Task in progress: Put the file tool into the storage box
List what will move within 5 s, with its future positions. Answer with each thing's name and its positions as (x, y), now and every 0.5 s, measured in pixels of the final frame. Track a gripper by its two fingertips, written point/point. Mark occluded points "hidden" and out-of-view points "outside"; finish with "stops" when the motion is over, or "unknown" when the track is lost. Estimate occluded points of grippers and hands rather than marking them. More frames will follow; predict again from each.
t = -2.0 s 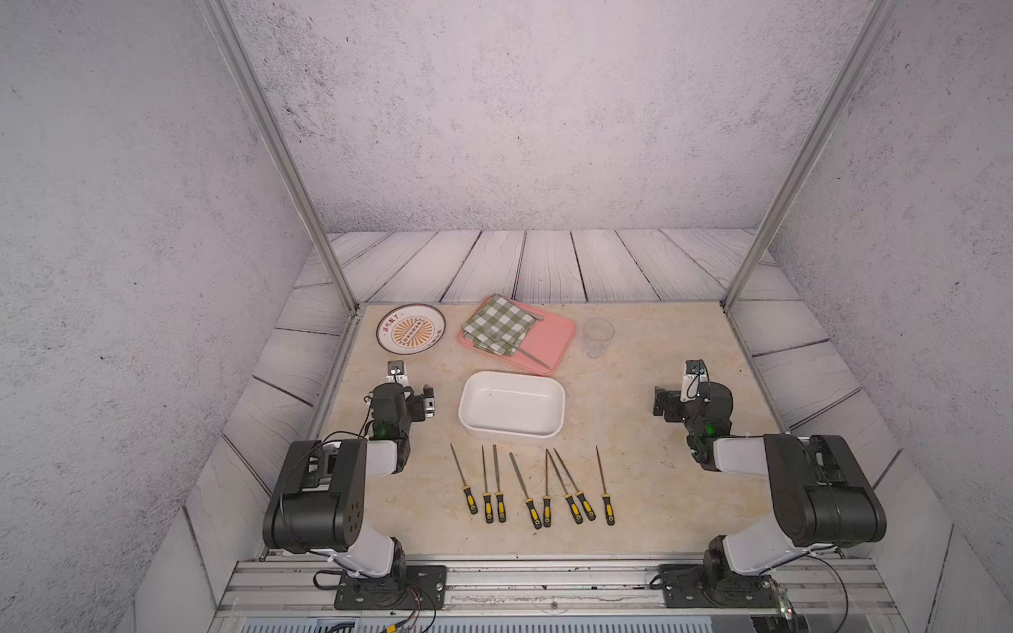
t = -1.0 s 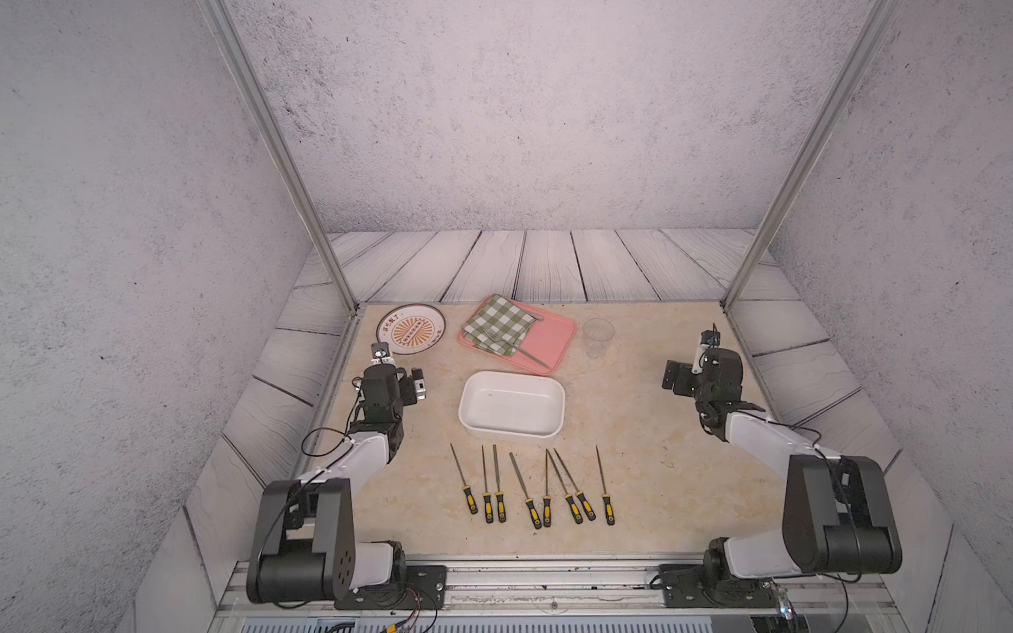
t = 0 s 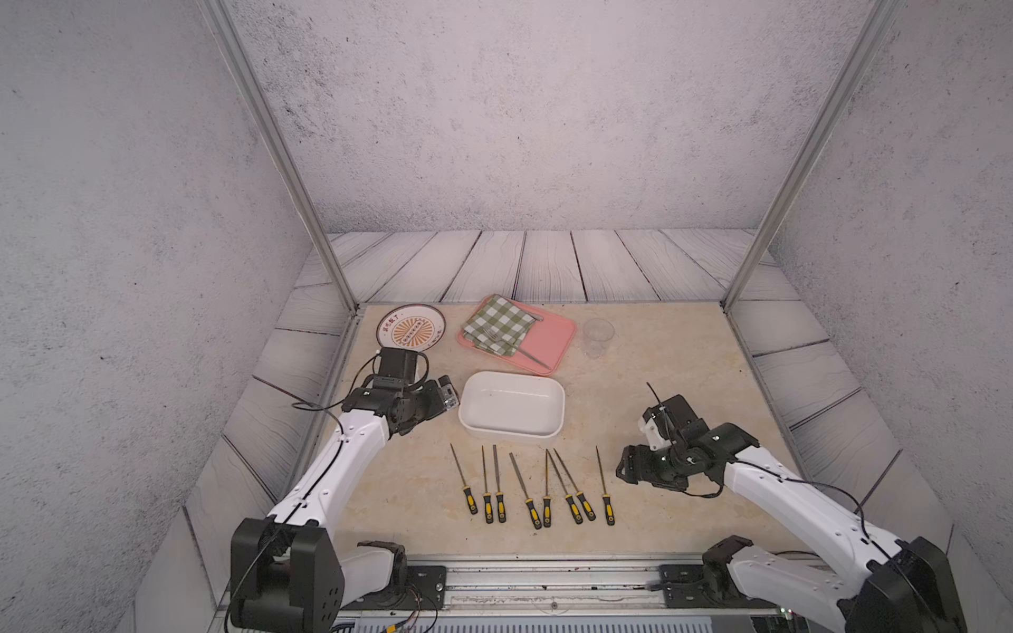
file with black and yellow handle: (605, 489) (605, 489) (605, 489) (607, 489) (618, 487) (621, 459) (565, 388) (517, 383) (520, 407) (516, 425) (514, 429)
robot's left gripper: (422, 413)/(456, 394) (455, 426)/(487, 410) (466, 429)/(499, 415) (463, 423)/(497, 409) (449, 424)/(486, 410) (437, 418)/(474, 404) (425, 422)/(461, 404) (422, 439)/(458, 419) stops
robot's right gripper: (618, 472)/(649, 479) (607, 489)/(633, 492) (604, 503)/(627, 504) (606, 507)/(625, 506) (621, 508)/(630, 508) (627, 477)/(633, 477) (570, 405)/(574, 402) (524, 404)/(527, 399) (534, 421)/(536, 416) (535, 429)/(540, 415) (538, 412)/(547, 397)

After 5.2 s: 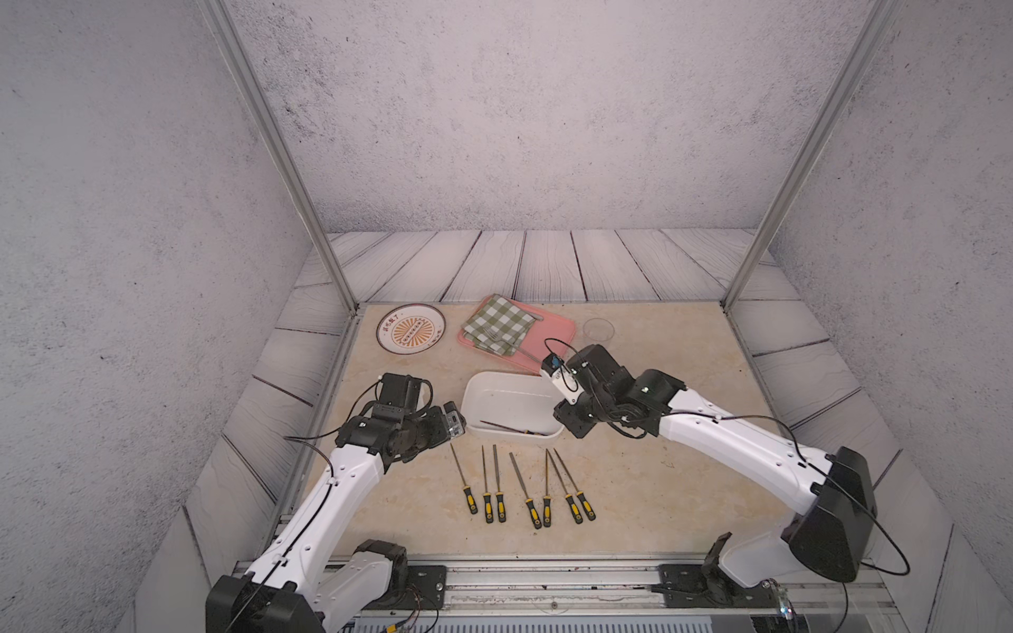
file with black and yellow handle: (576, 487) (576, 487) (576, 487) (576, 487) (576, 487) (576, 487) (580, 483) (594, 473) (586, 436) (551, 407) (513, 399)
robot's left gripper: (428, 439)/(464, 420) (436, 448)/(470, 430) (436, 454)/(471, 436) (435, 453)/(470, 436) (436, 454)/(471, 435) (436, 454)/(471, 435) (437, 454)/(471, 436) (433, 444)/(468, 425) (434, 429)/(469, 410) (433, 420)/(469, 402) (431, 418)/(465, 399)
robot's right gripper: (555, 417)/(568, 405) (591, 473)/(607, 466) (601, 507)/(618, 503) (591, 513)/(609, 509) (581, 512)/(600, 506) (585, 509)/(603, 503) (590, 508)/(603, 503) (601, 502)/(608, 499) (599, 457)/(606, 453) (562, 429)/(567, 424) (527, 418)/(531, 413)

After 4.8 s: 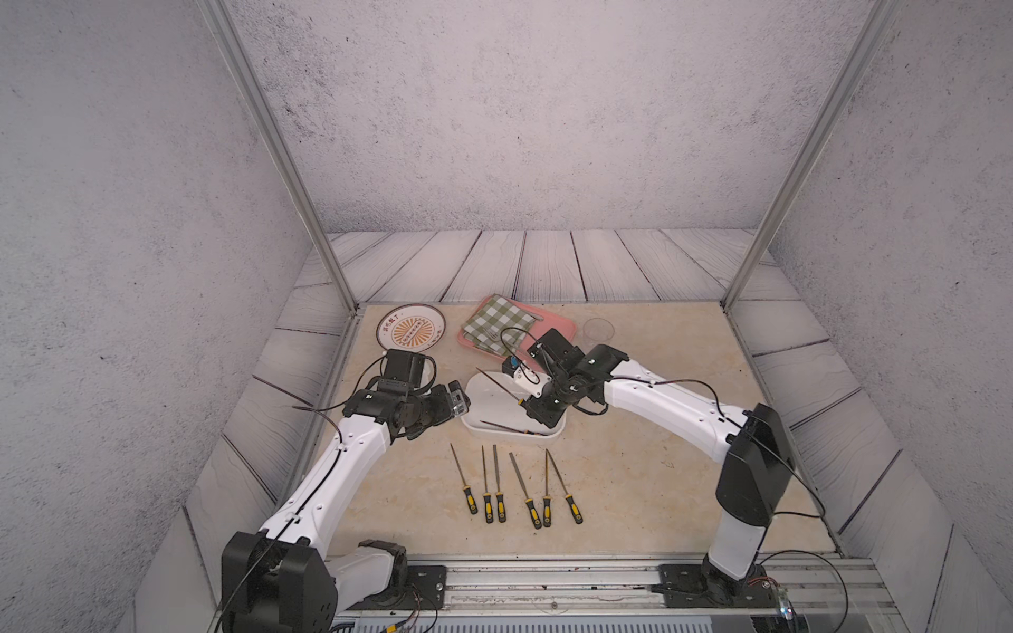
file with black and yellow handle: (513, 396) (513, 405) (516, 414) (515, 423) stops
robot's left gripper: (434, 419)/(469, 400) (435, 410)/(468, 390) (441, 404)/(472, 383) (441, 405)/(472, 384) (434, 405)/(467, 384) (434, 432)/(465, 407) (426, 418)/(461, 397) (421, 434)/(457, 415) (435, 458)/(471, 439) stops
robot's right gripper: (529, 416)/(532, 410) (532, 421)/(534, 415) (536, 427)/(538, 421) (528, 434)/(535, 417) (531, 408)/(543, 392) (577, 482)/(593, 474) (575, 493)/(592, 487) (571, 480)/(588, 478) (567, 497)/(587, 496) (560, 503)/(580, 499) (564, 511)/(582, 505)

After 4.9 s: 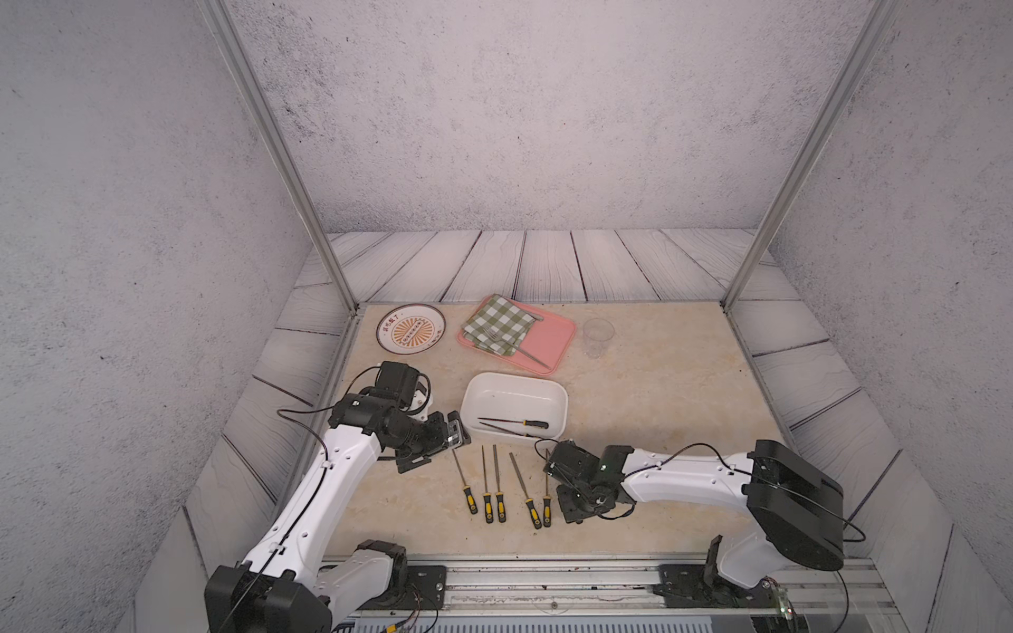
file with black and yellow handle: (565, 489) hidden hidden (570, 400) (529, 399) (519, 404) stops
robot's left gripper: (433, 458)/(470, 440) (430, 459)/(467, 440) (434, 446)/(469, 422) (440, 430)/(471, 402) (423, 439)/(456, 410) (420, 461)/(452, 429) (423, 464)/(454, 431) (423, 463)/(454, 430) (429, 458)/(459, 425) stops
robot's right gripper: (564, 510)/(583, 505) (569, 513)/(576, 510) (592, 513)/(598, 510) (580, 426)/(586, 422) (540, 413)/(543, 408) (538, 413)/(540, 407) (530, 423)/(533, 416) (523, 422)/(528, 409) (519, 407)/(528, 397) (523, 403)/(531, 398) (526, 410)/(533, 406)

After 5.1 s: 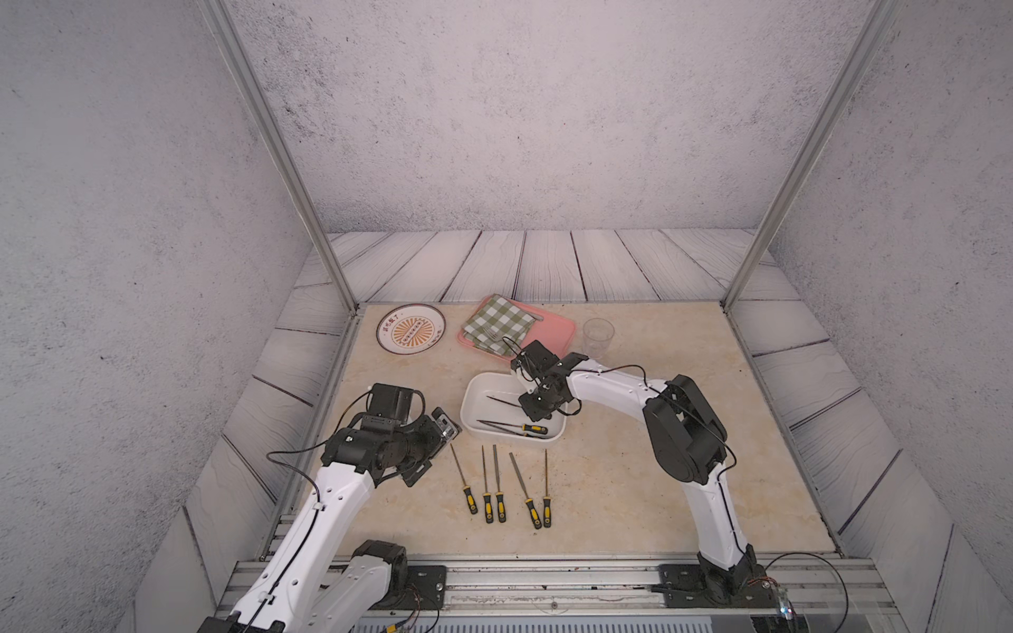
file with black and yellow handle: (546, 492) (546, 492) (546, 492) (546, 492) (546, 492) (548, 491) (554, 487) (565, 478) (556, 445) (521, 400) (512, 400)
robot's left gripper: (432, 462)/(460, 428) (432, 460)/(460, 427) (432, 460)/(460, 427) (430, 479)/(459, 447) (428, 484)/(457, 451) (430, 484)/(457, 450) (432, 481)/(459, 447) (427, 467)/(454, 432) (424, 434)/(454, 403) (428, 424)/(459, 395) (426, 438)/(458, 408)
robot's right gripper: (527, 414)/(534, 410) (529, 412)/(540, 404) (566, 437)/(586, 433) (566, 503)/(589, 498) (544, 509)/(567, 502) (545, 512)/(566, 504) (559, 509)/(568, 505) (579, 511)/(584, 506) (568, 469)/(573, 463) (533, 420)/(537, 415) (523, 416)/(527, 411)

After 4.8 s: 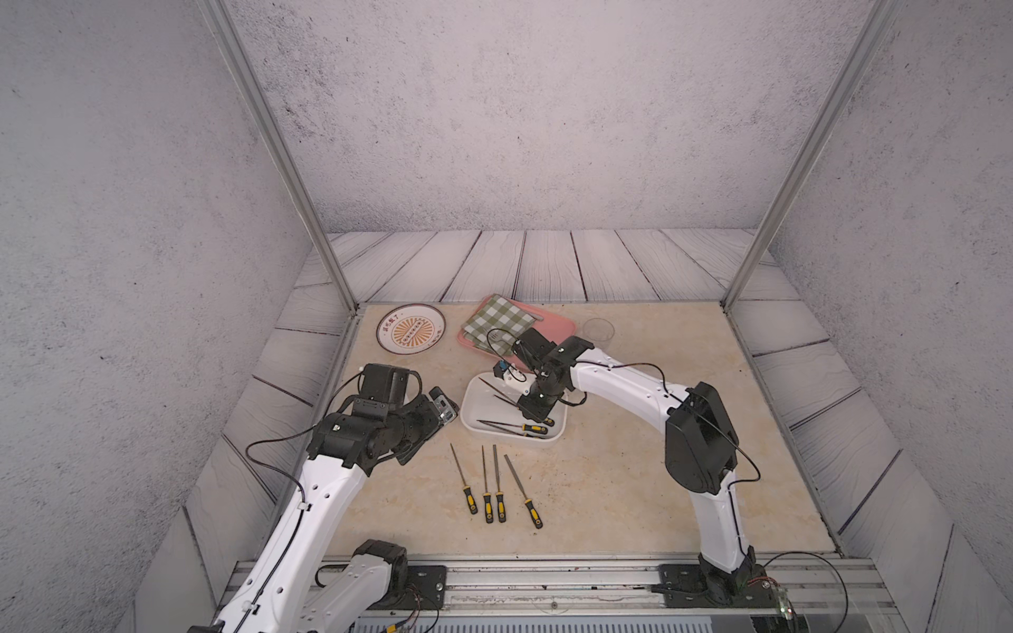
robot's left gripper: (425, 437)/(457, 407) (428, 437)/(460, 407) (429, 437)/(461, 407) (430, 437)/(461, 407) (431, 436)/(462, 407) (433, 436)/(465, 407) (426, 438)/(459, 408) (428, 449)/(465, 425) (433, 462)/(472, 445) stops
robot's right gripper: (526, 417)/(529, 412) (525, 419)/(529, 414) (527, 421)/(530, 416) (533, 420)/(535, 414) (536, 423)/(539, 417) (531, 434)/(538, 418) (524, 409)/(538, 393) (548, 441)/(567, 431) (534, 492)/(557, 485) (522, 502)/(547, 495) (519, 514)/(542, 507)

